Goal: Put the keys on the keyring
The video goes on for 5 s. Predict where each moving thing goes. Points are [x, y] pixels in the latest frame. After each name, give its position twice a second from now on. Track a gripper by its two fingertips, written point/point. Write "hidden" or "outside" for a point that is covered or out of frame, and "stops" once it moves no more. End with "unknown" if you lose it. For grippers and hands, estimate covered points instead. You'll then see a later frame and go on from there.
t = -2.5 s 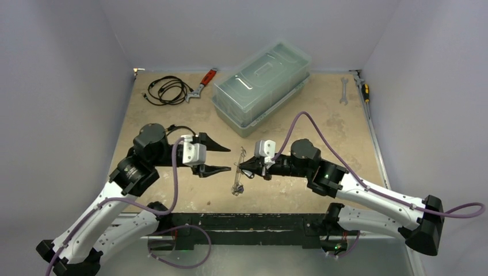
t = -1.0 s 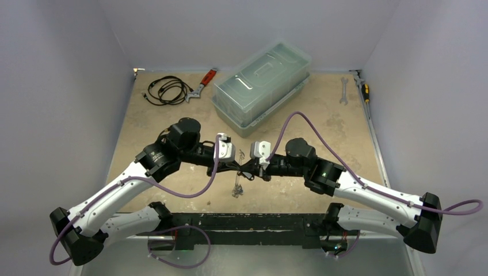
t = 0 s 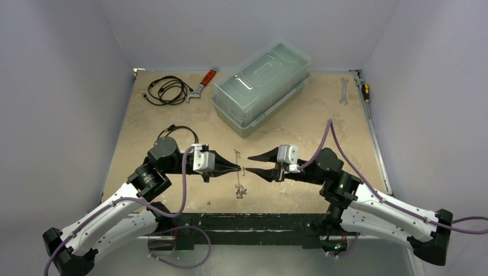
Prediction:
robot's right gripper: [246, 167]/[248, 158] [246, 168]/[248, 158] [248, 170]/[250, 157] [244, 168]/[245, 158] [240, 169]/[241, 160] [239, 167]/[240, 161] [239, 166]/[240, 160] [238, 164]/[239, 162] [239, 164]/[239, 163] [236, 164]/[236, 163] [238, 167]/[240, 157]

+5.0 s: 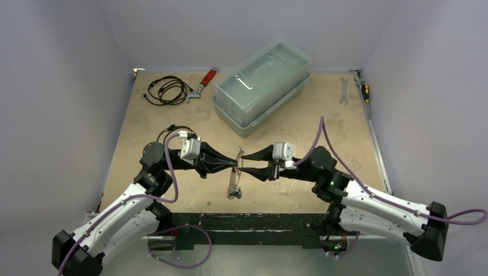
robot's left gripper: [237, 162]/[237, 163] [237, 161]/[237, 162] [237, 161]/[237, 162] [237, 161]/[237, 162] [237, 161]/[237, 162] [235, 150]/[235, 172] [224, 146]/[227, 161] [235, 156]/[235, 169] [238, 166]/[238, 174] [240, 168]/[239, 174] [239, 171]/[239, 172]
robot's right gripper: [239, 167]/[241, 157] [236, 168]/[238, 158] [235, 168]/[236, 159] [234, 167]/[234, 162] [234, 165]/[234, 163] [233, 164]/[233, 164] [235, 158]/[235, 158] [238, 168]/[238, 168] [238, 171]/[238, 171] stops

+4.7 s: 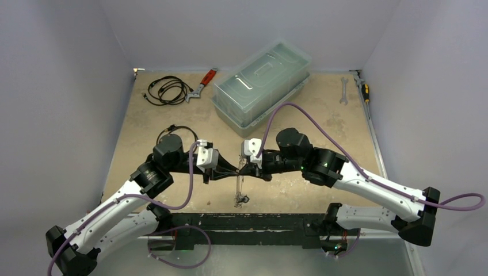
robot's right gripper: [239, 172]/[239, 172] [237, 174]/[238, 162] [245, 173]/[247, 157] [241, 172]/[242, 161] [238, 172]/[238, 172] [236, 173]/[236, 173] [235, 173]/[235, 173] [237, 176]/[237, 166] [235, 174]/[235, 168] stops

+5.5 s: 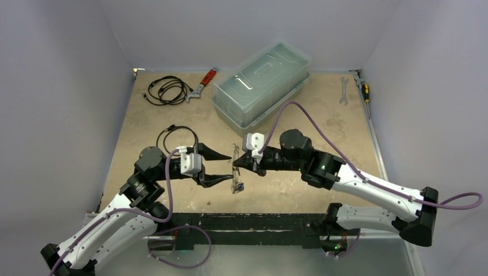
metal plate with keyrings and keys: [236, 168] [242, 171] [236, 178] [241, 180] [239, 180] [238, 179] stops
robot's left gripper: [232, 159]/[233, 175] [231, 162]/[232, 175] [236, 166]/[236, 176] [238, 168]/[238, 176] [239, 169]/[239, 175] [240, 172]/[240, 174] [240, 170]/[240, 176] [240, 168]/[239, 177] [239, 173]/[239, 175] [238, 172]/[238, 174] [235, 170]/[235, 171]
robot's right gripper: [234, 163]/[234, 163] [243, 167]/[243, 167] [242, 175]/[242, 175] [241, 175]/[241, 175] [240, 175]/[240, 175] [240, 174]/[241, 174] [240, 176]/[240, 176] [239, 176]/[239, 176] [239, 176]/[239, 176] [240, 179]/[241, 162] [243, 177]/[244, 165]

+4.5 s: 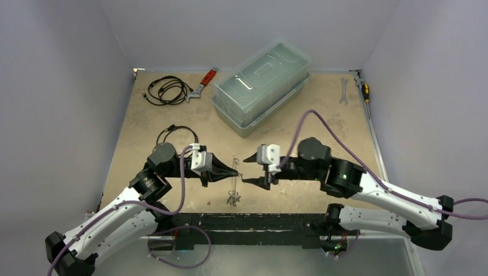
robot's right gripper: [242, 179]/[243, 161] [242, 177]/[243, 165] [239, 176]/[239, 170] [239, 173]/[239, 168] [237, 174]/[237, 174] [235, 174]/[235, 174] [235, 175]/[235, 172] [235, 177]/[235, 169] [233, 175]/[233, 170] [232, 171]/[232, 168] [233, 169]/[233, 169]

